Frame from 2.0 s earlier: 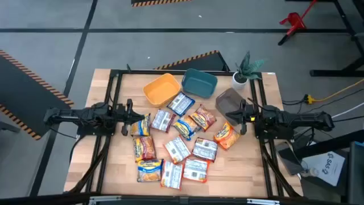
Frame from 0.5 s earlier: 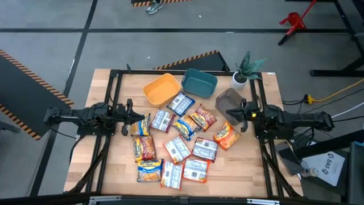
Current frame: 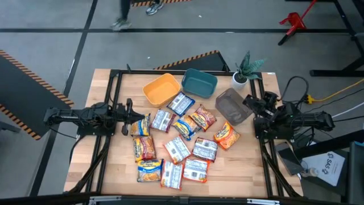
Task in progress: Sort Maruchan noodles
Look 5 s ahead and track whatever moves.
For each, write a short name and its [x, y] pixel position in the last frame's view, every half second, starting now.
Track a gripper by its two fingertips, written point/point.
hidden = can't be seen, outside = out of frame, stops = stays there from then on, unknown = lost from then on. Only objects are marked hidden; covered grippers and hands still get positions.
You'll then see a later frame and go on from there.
orange noodle packet with printed logo: [226, 136] [226, 136] [226, 136] [226, 136] [226, 136] [226, 136] [223, 136] [212, 136] [212, 137] [210, 137] [206, 138]
orange noodle packet with white label: [177, 149] [177, 149] [177, 149] [177, 149] [177, 149] [177, 149] [176, 149] [174, 150] [171, 150] [169, 150] [167, 150]
maroon noodle packet with white label: [205, 149] [205, 149] [205, 149] [205, 149] [205, 149] [205, 149] [203, 149] [194, 149] [193, 149] [191, 150] [188, 151]
robot's left gripper: [145, 117]/[145, 117] [126, 102]/[126, 102] [110, 91]/[110, 91] [144, 102]/[144, 103] [147, 103]/[146, 108] [147, 103]/[146, 108] [148, 102]/[147, 107] [148, 102]/[147, 107] [151, 105]/[150, 109] stops
robot's right gripper: [246, 98]/[246, 98] [234, 93]/[234, 92] [214, 121]/[215, 117] [230, 137]/[235, 134] [231, 136]/[240, 137] [227, 137]/[235, 137] [233, 138]/[240, 133] [213, 142]/[219, 139] [216, 138]/[223, 136] [212, 140]/[218, 139] [213, 140]/[214, 140]

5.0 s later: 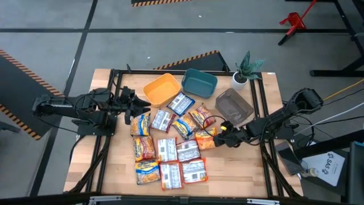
orange noodle packet with printed logo: [206, 138] [202, 141] [200, 136] [201, 136] [200, 136] [198, 137] [197, 137] [193, 138] [196, 128] [207, 107] [222, 96]
orange noodle packet with white label: [167, 150] [162, 151] [161, 152] [161, 152] [161, 152] [160, 152] [160, 152] [157, 153] stops
orange noodle packet with white label: [171, 176] [168, 179] [168, 180] [168, 180] [168, 180] [168, 180] [168, 180] [167, 182] stops
maroon noodle packet with white label: [188, 151] [183, 153] [182, 153] [182, 153] [182, 153] [182, 152] [181, 152] [177, 153] stops
blue and yellow noodle packet: [147, 172] [143, 175] [142, 176] [142, 176] [142, 176] [142, 176] [142, 176] [139, 178] stops
red and yellow noodle packet: [144, 148] [142, 148] [141, 148] [141, 148] [141, 148] [140, 148] [140, 148] [137, 149] stops
robot's left gripper: [151, 105]/[151, 109] [151, 105]/[151, 109] [151, 105]/[151, 109] [153, 103]/[153, 107] [173, 112]/[173, 116] [176, 109]/[177, 113] stops
robot's right gripper: [213, 140]/[214, 140] [209, 141]/[209, 141] [199, 127]/[199, 127] [210, 135]/[212, 135] [212, 131]/[221, 134] [205, 133]/[214, 135] [203, 134]/[207, 134] [202, 135]/[202, 135] [203, 125]/[203, 125] [214, 103]/[214, 103] [234, 91]/[234, 91]

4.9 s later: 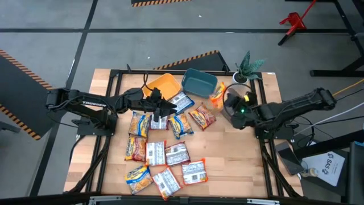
orange noodle packet with printed logo: [220, 96] [227, 98] [232, 100] [231, 99] [232, 103] [235, 108] stops
robot's left gripper: [177, 107]/[177, 111] [177, 105]/[177, 110] [177, 103]/[177, 107] [177, 102]/[177, 106] [177, 102]/[177, 106] [177, 105]/[177, 110] [172, 125]/[169, 128] [170, 137]/[168, 140] [170, 144]/[169, 149] [170, 150]/[170, 154] [171, 149]/[171, 153]
robot's right gripper: [229, 93]/[229, 93] [238, 94]/[238, 94] [237, 96]/[237, 96] [235, 95]/[235, 95] [234, 96]/[237, 96] [217, 103]/[222, 101] [209, 156]/[213, 152] [206, 168]/[211, 167] [203, 173]/[207, 170] [200, 174]/[203, 172] [201, 172]/[201, 172]

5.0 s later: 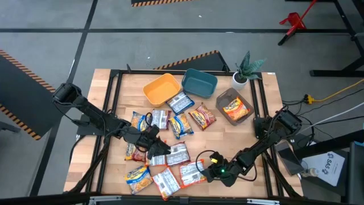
orange noodle packet with white label: [192, 173] [197, 163] [205, 148] [218, 127] [230, 106] [232, 99] [232, 97] [233, 97] [232, 97] [229, 97] [228, 97]
maroon noodle packet with white label: [177, 154] [179, 151] [180, 149] stops
robot's left gripper: [171, 149]/[171, 153] [172, 148]/[172, 152] [176, 139]/[176, 142] [177, 132]/[178, 135] [178, 128]/[179, 131] [179, 126]/[180, 129] [179, 127]/[179, 131] stops
robot's right gripper: [201, 172]/[201, 172] [200, 162]/[200, 162] [210, 145]/[210, 145] [224, 127]/[224, 127] [235, 100]/[235, 100] [239, 88]/[239, 88] [235, 101]/[236, 101] [236, 102]/[243, 105] [233, 99]/[237, 104] [228, 100]/[228, 100] [224, 95]/[226, 96]

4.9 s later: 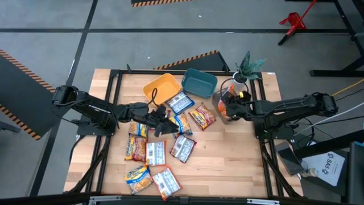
orange noodle packet with white label: [228, 97] [227, 98] [226, 98] [226, 97] [227, 97] [223, 96] [220, 96] stops
robot's left gripper: [179, 128]/[179, 131] [179, 129]/[178, 132] [179, 128]/[178, 131] [179, 126]/[179, 129] [180, 124]/[180, 127] [180, 124]/[180, 127] [180, 123]/[180, 126] [180, 122]/[180, 125] [180, 122]/[180, 125] stops
robot's right gripper: [225, 96]/[226, 97] [215, 93]/[217, 94] [223, 102]/[225, 102] [220, 104]/[221, 104] [221, 99]/[221, 99] [219, 99]/[220, 99] [220, 96]/[222, 94] [222, 90]/[224, 82] [222, 92]/[221, 85] [220, 95]/[217, 88] [221, 89]/[219, 81]

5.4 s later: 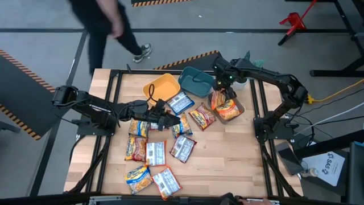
orange noodle packet with white label: [219, 99] [220, 99] [222, 95] [224, 91] [225, 91] [226, 91] stops
robot's left gripper: [180, 119]/[181, 122] [180, 119]/[181, 122] [180, 119]/[181, 121] [180, 119]/[181, 121] [180, 119]/[181, 122] [180, 119]/[181, 121] [180, 119]/[181, 121] [180, 122]/[180, 125] [161, 147]/[159, 148] [151, 152]/[151, 158] [153, 168]/[153, 176]
robot's right gripper: [221, 94]/[218, 87] [223, 93]/[221, 89] [227, 82]/[227, 82] [228, 76]/[228, 76] [229, 77]/[229, 77] [230, 79]/[230, 79] [230, 81]/[229, 78] [213, 91]/[214, 87] [190, 131]/[190, 126] [189, 153]/[188, 148] [194, 170]/[193, 164]

